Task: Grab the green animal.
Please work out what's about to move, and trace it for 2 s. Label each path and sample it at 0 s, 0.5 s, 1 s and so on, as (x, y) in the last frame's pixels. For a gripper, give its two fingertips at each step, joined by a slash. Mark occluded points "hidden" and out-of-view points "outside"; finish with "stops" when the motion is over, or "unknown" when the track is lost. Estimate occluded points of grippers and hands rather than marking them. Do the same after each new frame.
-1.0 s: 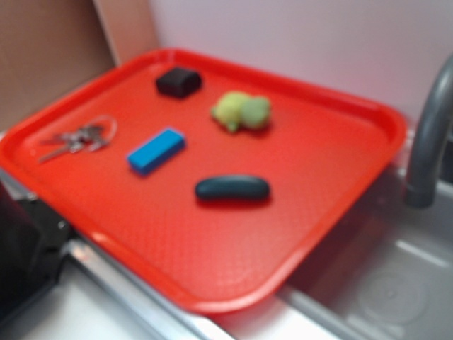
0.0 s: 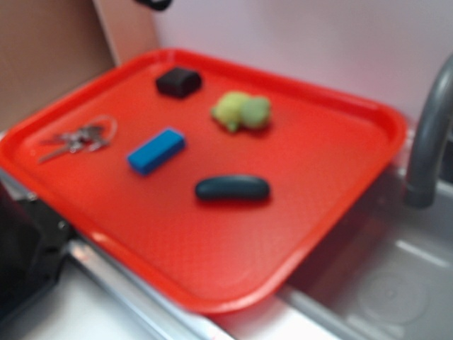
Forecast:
black robot gripper: (161, 8)/(175, 0) (167, 58)/(185, 30) (163, 69)/(185, 37) (196, 90)/(224, 60) (222, 123)/(254, 95)

